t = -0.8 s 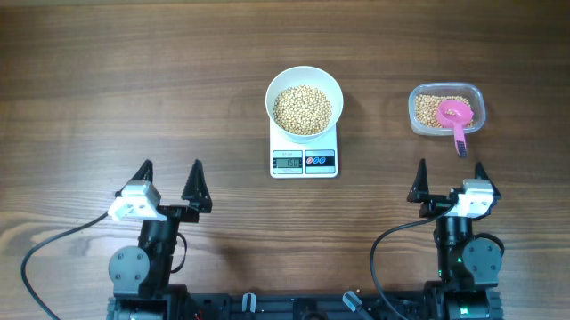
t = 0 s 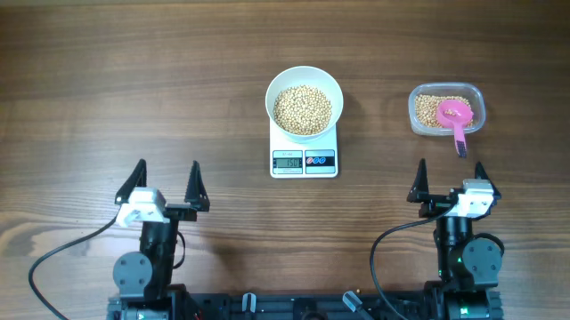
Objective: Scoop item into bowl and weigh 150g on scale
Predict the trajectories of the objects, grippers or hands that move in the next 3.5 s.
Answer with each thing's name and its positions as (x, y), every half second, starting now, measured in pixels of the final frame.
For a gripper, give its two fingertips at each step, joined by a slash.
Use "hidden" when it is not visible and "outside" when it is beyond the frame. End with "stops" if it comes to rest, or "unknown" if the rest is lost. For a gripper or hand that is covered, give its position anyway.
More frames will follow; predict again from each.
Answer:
robot's left gripper: (144, 160)/(194, 162) (146, 172)/(192, 167) (146, 171)/(193, 168) (145, 171)/(193, 169) (149, 170)/(198, 170) stops

